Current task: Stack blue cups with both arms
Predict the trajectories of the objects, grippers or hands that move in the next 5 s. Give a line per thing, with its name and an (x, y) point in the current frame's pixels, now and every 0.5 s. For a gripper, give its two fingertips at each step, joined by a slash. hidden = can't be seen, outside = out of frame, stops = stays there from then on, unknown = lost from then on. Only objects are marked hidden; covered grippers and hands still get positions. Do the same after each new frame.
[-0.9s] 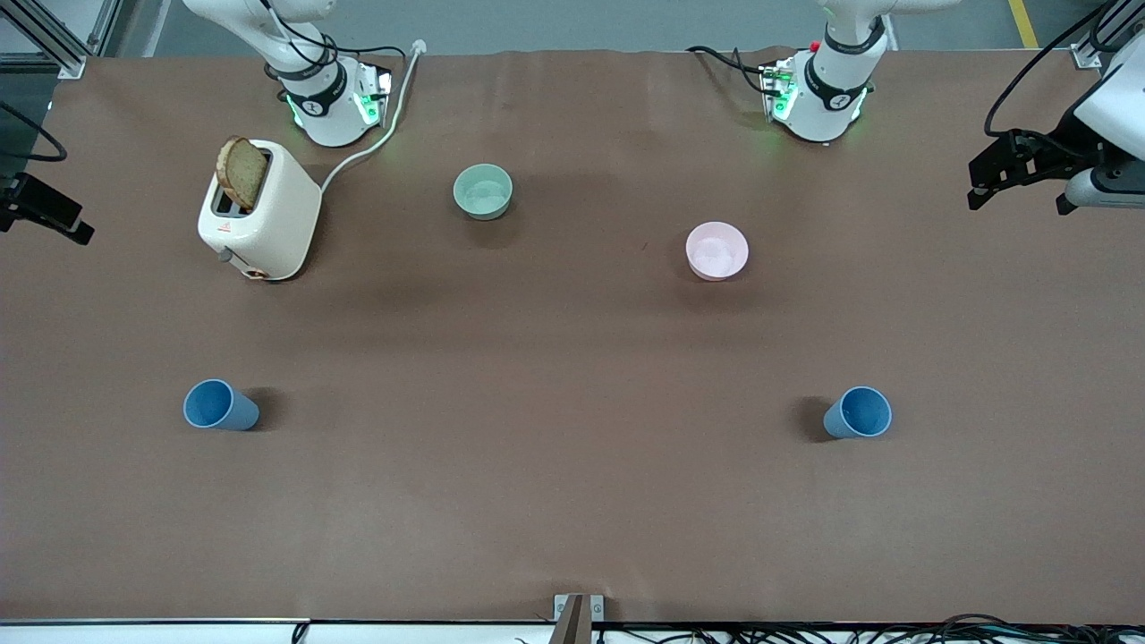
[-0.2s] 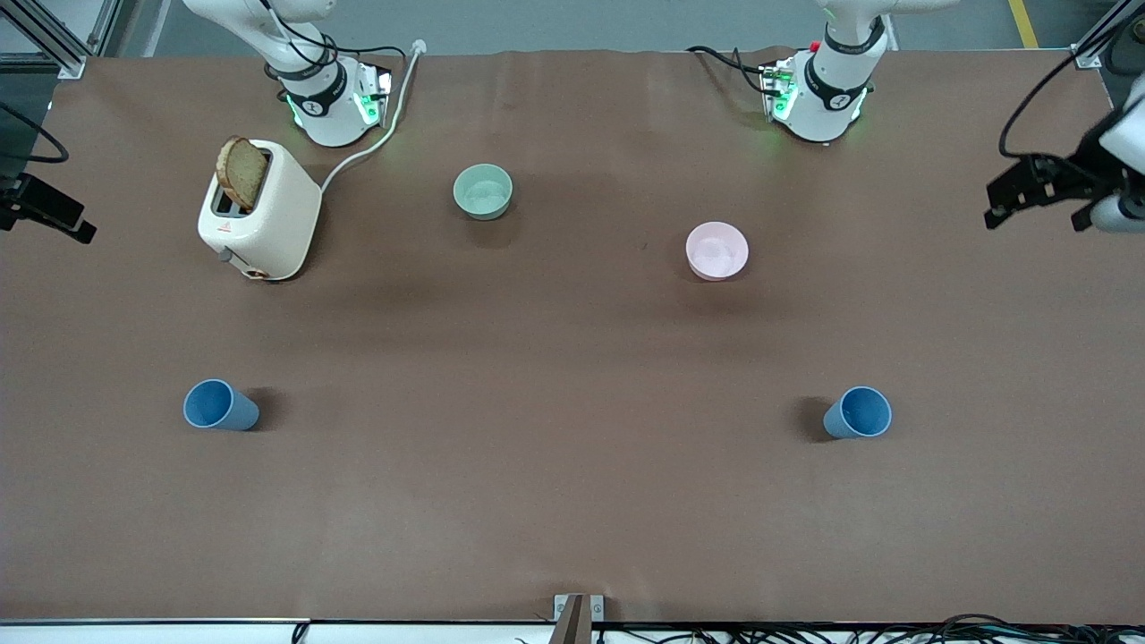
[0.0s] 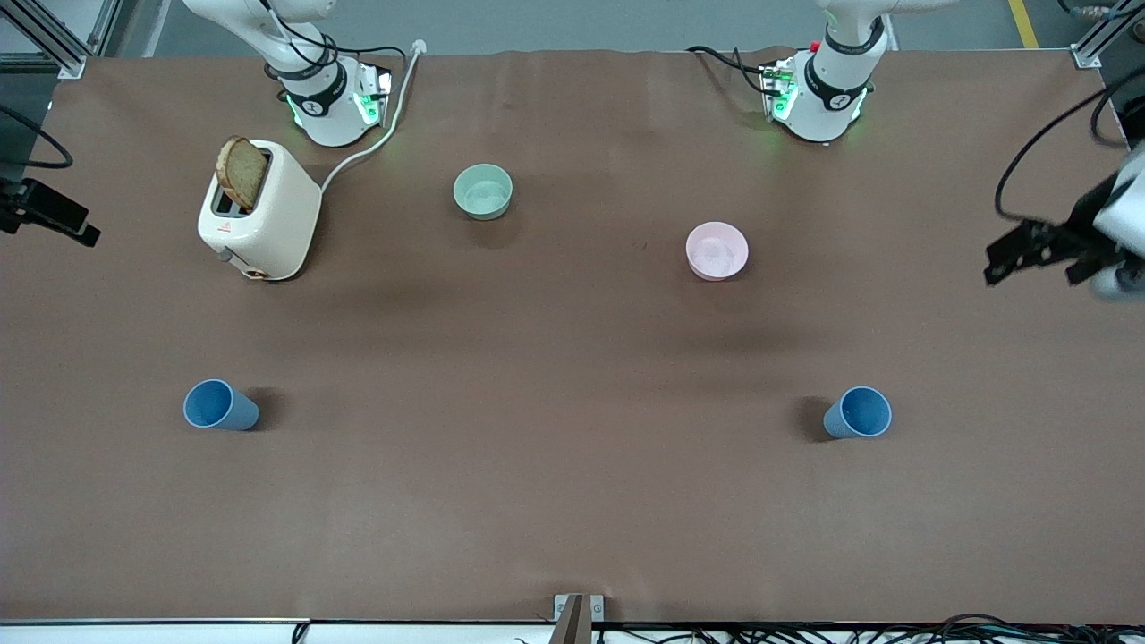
blue cup: (220, 406) (220, 406) (219, 405) (216, 403) (214, 400) (240, 395) (293, 388) (345, 380) (462, 325) (555, 301) (575, 311)
blue cup: (857, 413) (857, 413) (834, 408) (783, 395) (733, 383) (686, 371) (642, 358) (598, 345) (580, 340) stops
robot's left gripper: (992, 281)/(1070, 278) (914, 376)/(973, 371) (881, 394)/(924, 390) (887, 397)/(891, 396) (832, 393)/(835, 393) (656, 332)/(659, 331) (612, 320)/(615, 319) (597, 330)/(611, 325) (708, 380)/(763, 356) (930, 324)/(1004, 300) (982, 237)/(1068, 219)
robot's right gripper: (22, 228)/(94, 240) (46, 335)/(114, 338) (143, 404)/(198, 403) (168, 403)/(215, 400) (202, 405)/(208, 405) (176, 404)/(178, 404) (213, 416)/(215, 416) (304, 407)/(306, 407) (447, 315)/(449, 316) (541, 296)/(543, 296) (555, 311)/(557, 312)

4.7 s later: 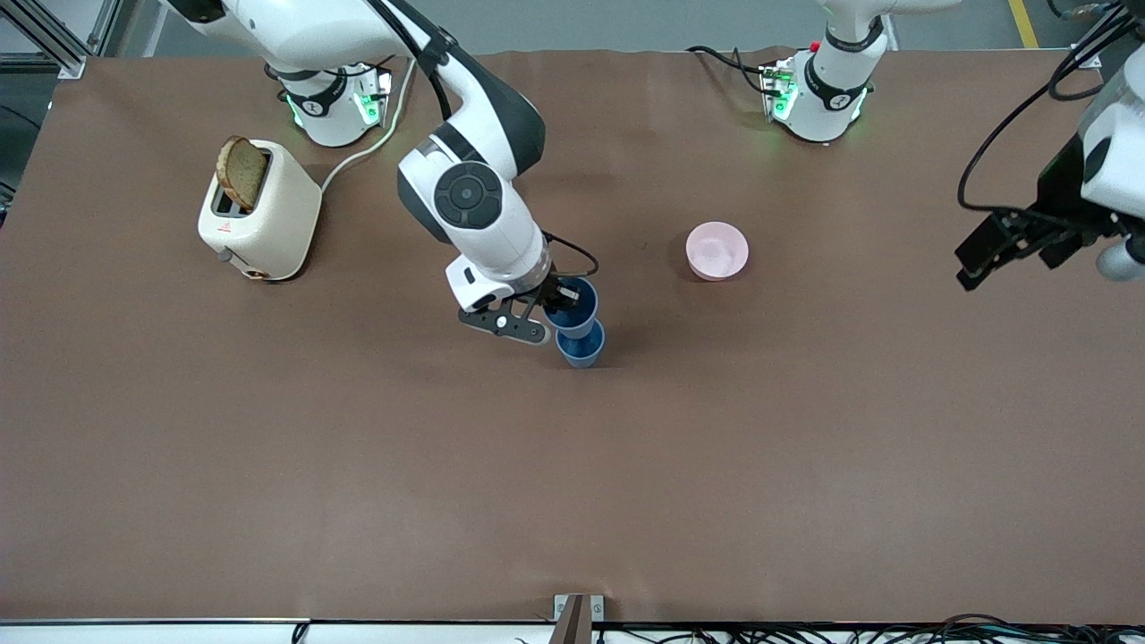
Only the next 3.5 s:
blue cup: (572, 308) (576, 313) (579, 319) (579, 328) stops
robot's left gripper: (963, 286)/(1042, 264) (993, 215)/(1082, 203) (981, 195)/(1066, 189) stops
robot's right gripper: (550, 306)/(552, 307) (560, 318)/(562, 318) (559, 320)/(561, 320) (555, 319)/(558, 320) (539, 317)/(573, 326) (371, 316)/(429, 341) (64, 274)/(137, 294) (39, 248)/(110, 262)

